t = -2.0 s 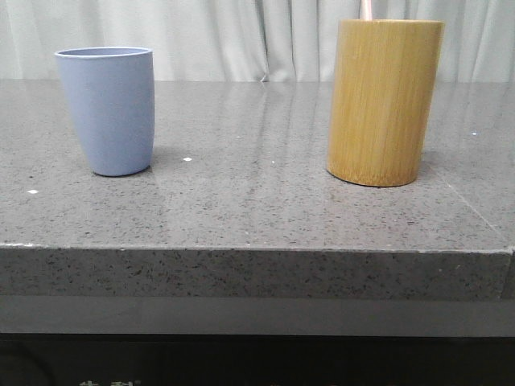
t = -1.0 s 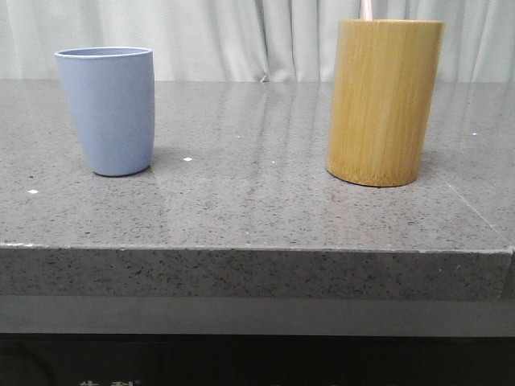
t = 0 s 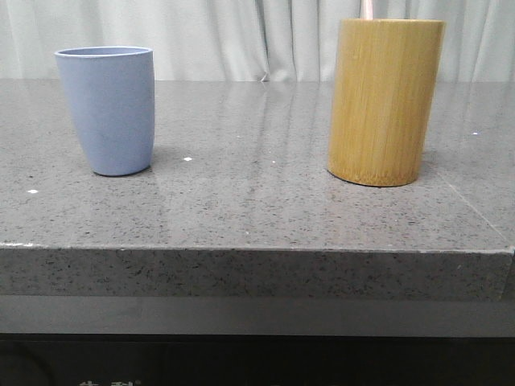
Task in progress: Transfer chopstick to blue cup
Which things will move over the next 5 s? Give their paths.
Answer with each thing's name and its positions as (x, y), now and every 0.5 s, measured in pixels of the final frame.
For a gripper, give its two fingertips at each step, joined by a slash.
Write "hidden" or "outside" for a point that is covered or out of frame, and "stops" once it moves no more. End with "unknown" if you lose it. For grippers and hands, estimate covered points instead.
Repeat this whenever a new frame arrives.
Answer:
blue cup: (110, 110) (110, 110) (110, 110) (110, 110) (110, 110) (110, 110) (110, 110) (115, 97) (194, 58) (236, 103) (241, 113)
black gripper: outside outside outside outside outside outside outside (162, 88)/(133, 82) (240, 42)/(212, 39) (286, 77)/(255, 75) outside

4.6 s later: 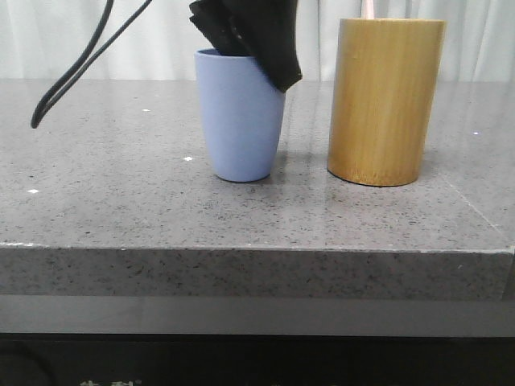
pink chopstick: (372, 55) (373, 55) (374, 55) (374, 55) (374, 55) (374, 55) (377, 51) (386, 32) (365, 13) (267, 26) (228, 45)

